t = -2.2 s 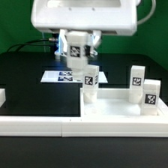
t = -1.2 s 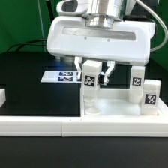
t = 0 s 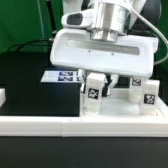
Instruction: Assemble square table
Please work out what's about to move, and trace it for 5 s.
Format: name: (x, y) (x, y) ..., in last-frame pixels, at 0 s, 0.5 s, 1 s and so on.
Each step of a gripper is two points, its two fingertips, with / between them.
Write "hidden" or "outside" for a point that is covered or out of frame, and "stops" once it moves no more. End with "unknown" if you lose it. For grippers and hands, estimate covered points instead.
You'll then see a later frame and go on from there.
gripper: (89, 94)/(103, 96) (86, 94)/(106, 97) (80, 93)/(112, 98) (80, 93)/(112, 98) (75, 82)/(109, 86) (76, 73)/(111, 75) (80, 86)/(115, 89) (81, 90)/(114, 95) (90, 91)/(104, 94) (92, 91)/(102, 96) (94, 92)/(94, 95)

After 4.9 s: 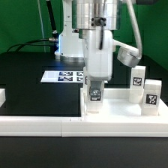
white table leg with tags: (95, 94) (95, 95) (95, 95) (93, 95) (95, 95) (94, 95) (91, 94) (93, 95) (97, 95) (95, 96) (95, 96)
gripper: (94, 92)/(95, 96) (104, 86)/(110, 92) (100, 83)/(126, 87) (83, 85)/(115, 87) (74, 86)/(108, 87) (81, 86)/(100, 87) (87, 88)/(98, 90) (93, 88)/(95, 92) (102, 88)/(98, 94) (91, 86)/(107, 94) (77, 89)/(108, 94)

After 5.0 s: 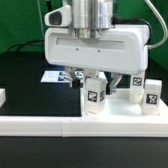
gripper: (77, 89)/(108, 94) (84, 91)/(100, 94) (88, 91)/(97, 95) (100, 94)/(94, 97) (103, 89)/(96, 96) (95, 90)/(108, 96) (82, 92)/(107, 97) (89, 93)/(98, 96) (91, 92)/(91, 96) (96, 92)/(88, 97) (98, 89)/(99, 99)

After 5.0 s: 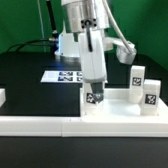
white table leg with tags: (94, 97) (94, 97) (93, 97) (92, 97) (91, 97) (92, 97) (92, 97) (92, 97) (92, 97) (92, 97) (91, 96)
gripper: (98, 89)/(99, 99) (86, 91)/(102, 98) (79, 92)/(105, 96) (87, 93)/(96, 95) (86, 92)/(90, 96) (93, 92)/(89, 96) (93, 90)/(95, 99) (85, 91)/(104, 98) (79, 94)/(109, 97) (86, 94)/(100, 96) (84, 93)/(98, 96)

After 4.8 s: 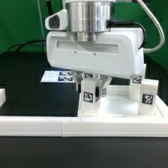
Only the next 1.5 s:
gripper: (84, 93)/(98, 96) (82, 93)/(100, 97) (83, 72)/(111, 74) (83, 68)/(111, 70)

